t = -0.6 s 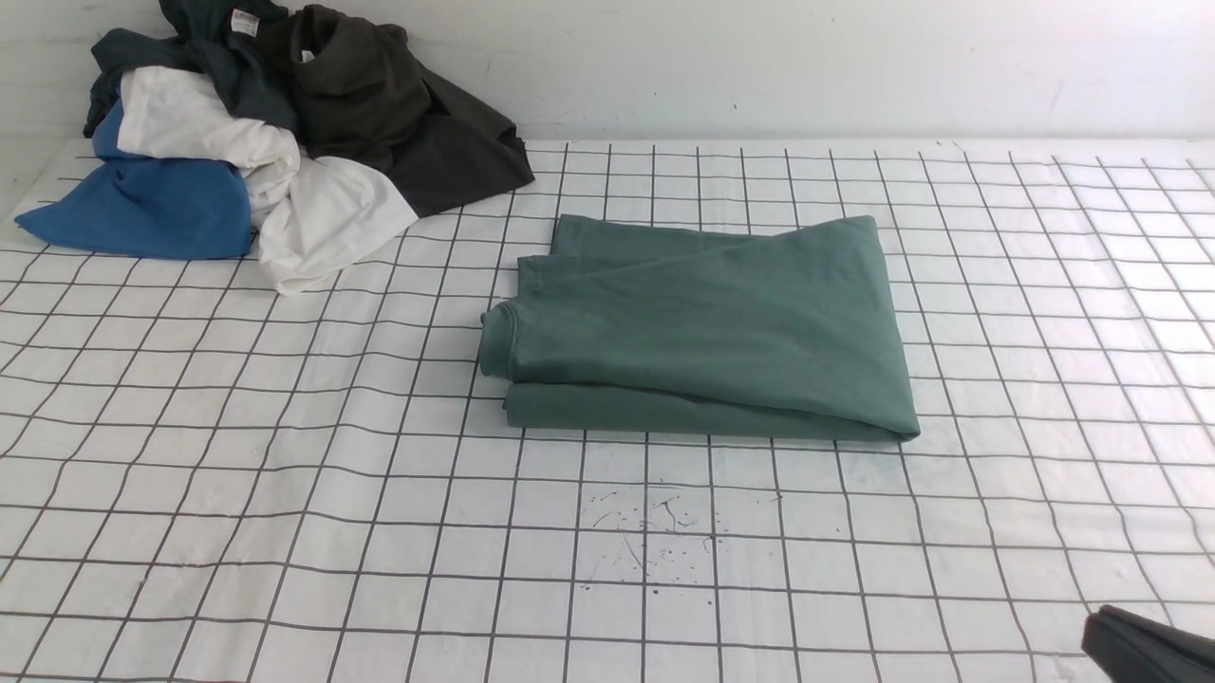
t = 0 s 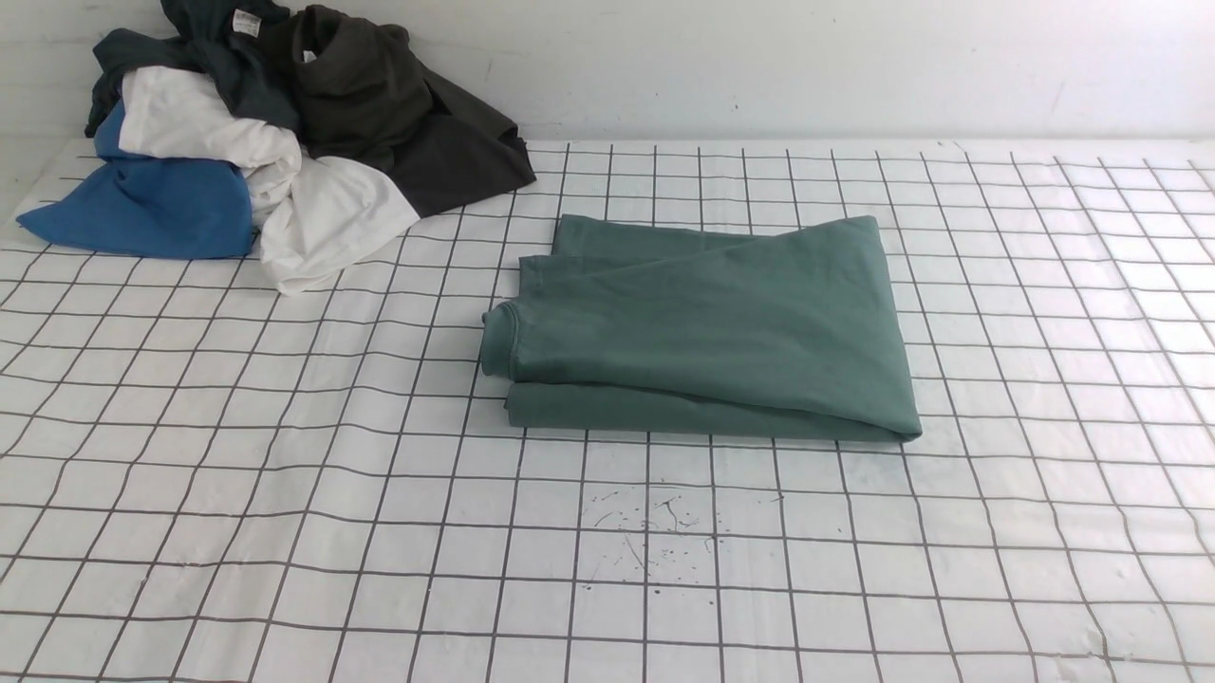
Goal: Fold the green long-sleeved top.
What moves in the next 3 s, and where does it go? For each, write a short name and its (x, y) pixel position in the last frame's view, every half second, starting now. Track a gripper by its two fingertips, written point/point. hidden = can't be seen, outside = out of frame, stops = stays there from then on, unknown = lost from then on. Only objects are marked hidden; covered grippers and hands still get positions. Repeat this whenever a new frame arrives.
robot's left gripper: outside outside outside (51, 681)/(51, 681) stops

